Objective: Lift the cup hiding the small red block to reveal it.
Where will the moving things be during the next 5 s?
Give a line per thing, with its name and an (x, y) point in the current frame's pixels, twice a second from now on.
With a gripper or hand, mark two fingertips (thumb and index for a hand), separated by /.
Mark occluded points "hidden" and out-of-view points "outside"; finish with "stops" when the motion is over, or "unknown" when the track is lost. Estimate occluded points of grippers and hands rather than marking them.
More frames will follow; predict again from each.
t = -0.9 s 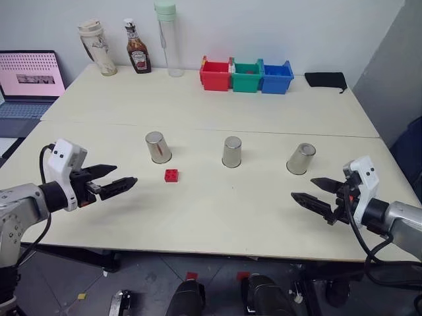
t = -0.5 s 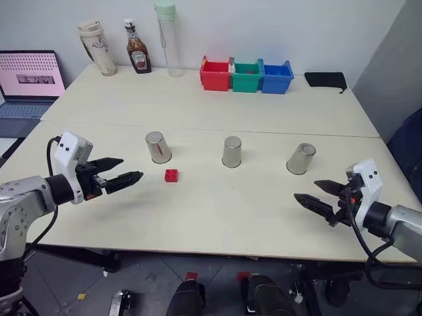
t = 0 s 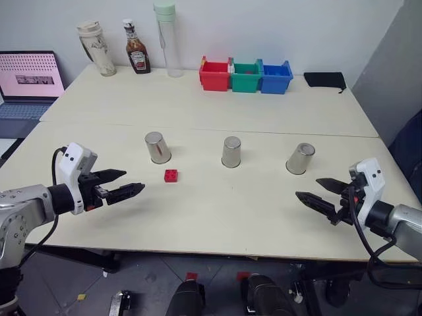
steel cup: (158, 147) (158, 147) (158, 147) (158, 147) (158, 147) (165, 165) (168, 154) (203, 154) (229, 157) stops
steel cup: (231, 152) (231, 152) (231, 152) (231, 152) (231, 152) (231, 152) (231, 152) (188, 153) (155, 154) stops
left gripper: (127, 172)/(145, 185) (128, 175)/(147, 189) (128, 174)/(147, 188) (127, 173)/(145, 186) (126, 173)/(145, 186) (125, 170)/(144, 184) (125, 170)/(144, 184) (126, 170)/(145, 183) (128, 170)/(147, 183) (150, 167)/(167, 188) (170, 173)/(187, 196)
right gripper: (315, 180)/(295, 192) (312, 180)/(293, 194) (313, 177)/(293, 190) (311, 175)/(291, 188) (311, 175)/(290, 188) (310, 176)/(290, 189) (309, 176)/(289, 189) (308, 174)/(288, 186) (306, 174)/(286, 188) (267, 172)/(250, 187) (245, 156)/(227, 167)
hand on the left: outside outside outside outside (162, 151)/(136, 140) (174, 170)/(152, 170) (177, 161)/(159, 163) (211, 163)/(193, 164) (239, 168)/(215, 160) (260, 130)/(234, 123) outside
hand on the right: outside outside outside outside outside outside (231, 140)/(219, 150) (186, 141)/(172, 151) (138, 121)/(127, 139) (300, 0)/(274, 12) outside

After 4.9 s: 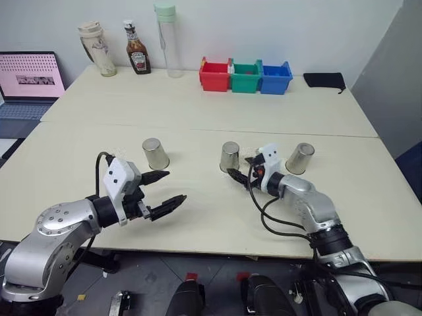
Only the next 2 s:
steel cup: (229, 157) (234, 147) (238, 137) (255, 139) (262, 145)
right gripper: (245, 159)/(227, 170) (246, 145)/(228, 154) (248, 131)/(229, 138) (262, 132)/(245, 138) (270, 144)/(252, 153)

